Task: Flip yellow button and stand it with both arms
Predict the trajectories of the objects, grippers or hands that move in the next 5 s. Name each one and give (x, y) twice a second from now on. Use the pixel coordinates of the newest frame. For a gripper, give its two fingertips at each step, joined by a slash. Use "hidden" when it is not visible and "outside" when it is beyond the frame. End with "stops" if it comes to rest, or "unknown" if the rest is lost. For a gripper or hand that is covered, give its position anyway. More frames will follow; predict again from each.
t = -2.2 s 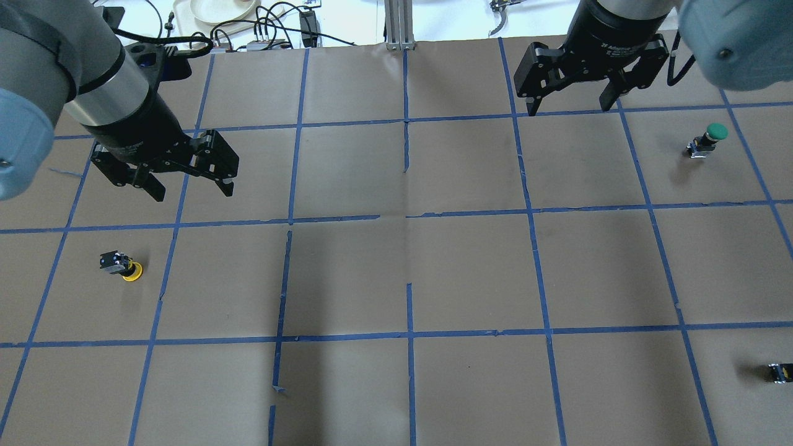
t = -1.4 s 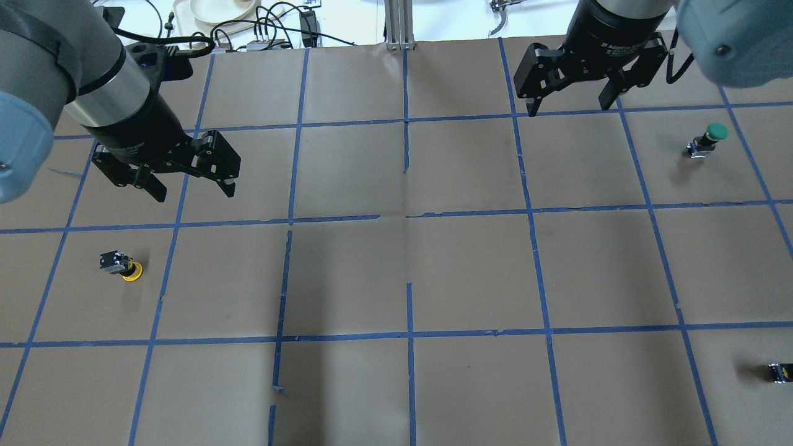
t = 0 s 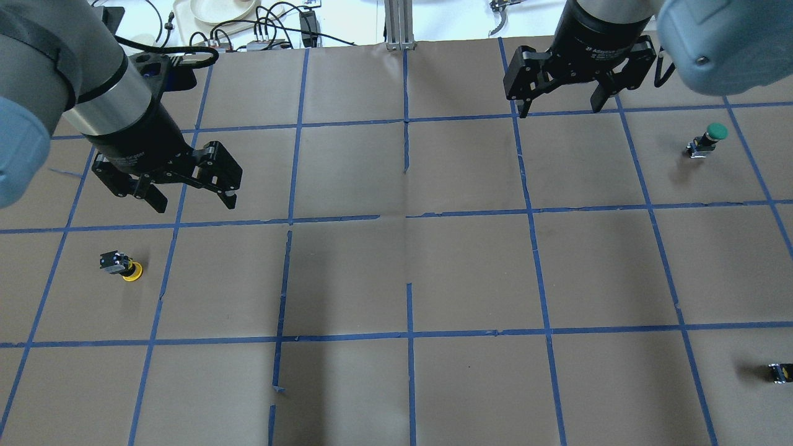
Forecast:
robot's left gripper: (168, 207)/(231, 203) (169, 207)/(231, 203) (168, 207)/(230, 203) (161, 205)/(224, 200) (142, 200)/(201, 202) (85, 202)/(132, 215) (29, 212)/(58, 240) (49, 231)/(61, 267) (82, 243)/(91, 281) (97, 247)/(103, 284) (104, 245)/(109, 282)

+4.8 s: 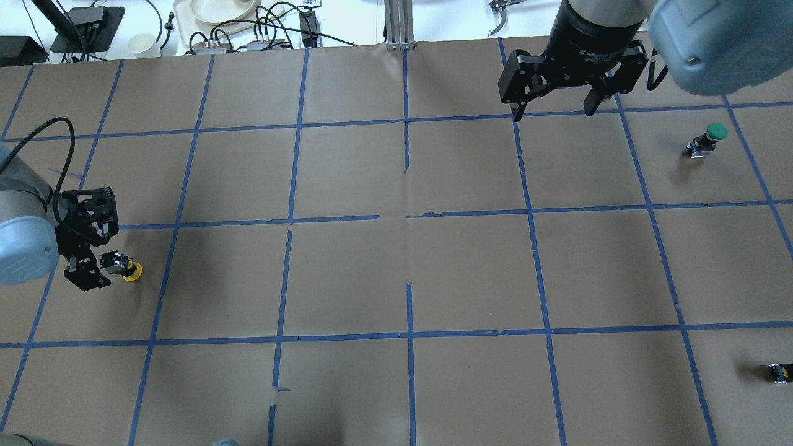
yellow push button: (121, 265) (122, 265) (123, 266) (125, 257) (156, 233) (230, 209) (296, 171) (342, 131) (362, 119) (382, 108) (401, 98)
robot's left gripper: (101, 246)/(105, 283) (109, 245)/(113, 281) (115, 258)/(116, 274) (113, 249)/(116, 262) (136, 225)/(145, 232) (214, 207)/(225, 204) (286, 176)/(294, 160) (335, 140)/(338, 118) (355, 119)/(354, 95) (379, 109)/(375, 84) (394, 111)/(390, 87)
robot's right gripper: (519, 115)/(585, 111) (519, 116)/(585, 111) (519, 116)/(585, 111) (519, 115)/(585, 111) (519, 116)/(585, 111) (519, 115)/(585, 111) (519, 116)/(585, 111) (518, 116)/(585, 111) (511, 115)/(576, 114) (514, 109)/(577, 119) (503, 117)/(557, 154)

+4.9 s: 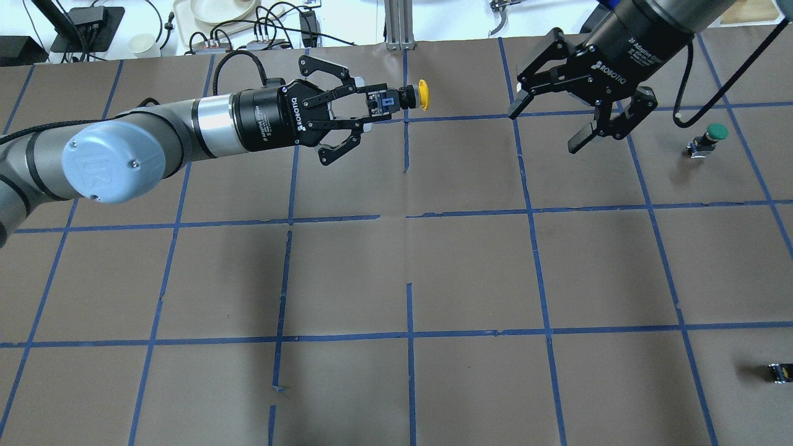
yellow push button: (399, 98) (410, 97) (421, 95) (427, 94) (430, 93) (431, 93) (431, 92) (431, 92) (430, 83) (446, 75) (481, 77)
robot's left gripper: (392, 112)/(388, 87) (404, 109)/(400, 84) (415, 111)/(410, 85) (424, 108)/(419, 82) (424, 108)/(419, 81) (424, 109)/(419, 83) (424, 108)/(419, 82) (424, 107)/(419, 80) (419, 131)/(407, 60) (384, 142)/(384, 67) (298, 166)/(322, 111)
robot's right gripper: (510, 116)/(565, 149) (462, 84)/(502, 143) (471, 25)/(495, 90) (477, 38)/(491, 99) (463, 43)/(476, 105) (456, 43)/(468, 105) (448, 75)/(454, 103) (447, 71)/(453, 99) (448, 60)/(453, 89) (458, 54)/(464, 82) (497, 49)/(509, 72)

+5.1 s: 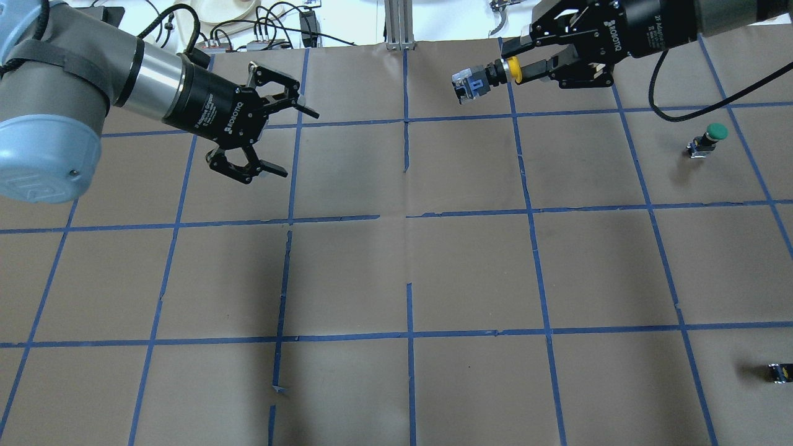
yellow push button: (486, 78) (549, 126) (612, 173) (673, 198) (725, 211) (755, 223) (749, 235) (744, 246) (741, 251) stops
robot's left gripper: (285, 171)/(313, 119) (176, 199)/(232, 183) (138, 218)/(200, 214) (157, 219)/(219, 219) (166, 222)/(228, 223) stops
robot's right gripper: (502, 53)/(514, 75) (544, 110)/(561, 118) (605, 161)/(618, 153) (690, 195)/(691, 178) (751, 209)/(744, 189) (769, 228)/(759, 208) (762, 240)/(751, 221) (755, 249)/(742, 221) (771, 243)/(755, 197) (779, 202)/(779, 156) (710, 164)/(734, 127)

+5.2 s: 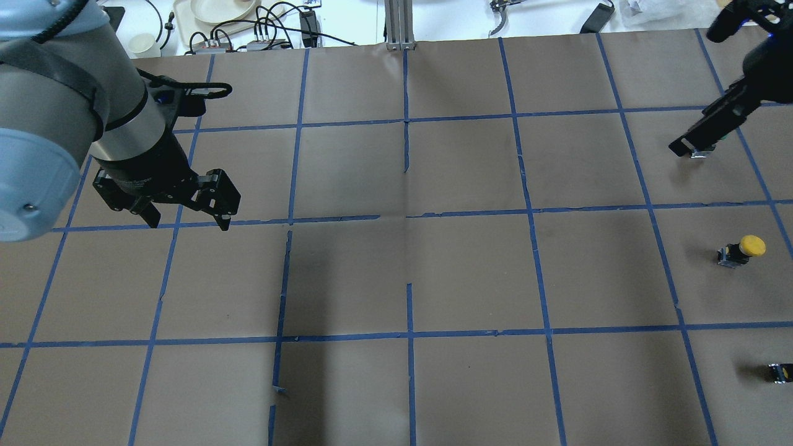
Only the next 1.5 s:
robot's right gripper: (675, 149)/(708, 117) (593, 126)/(643, 103) (525, 120)/(589, 108) (507, 120)/(574, 111)

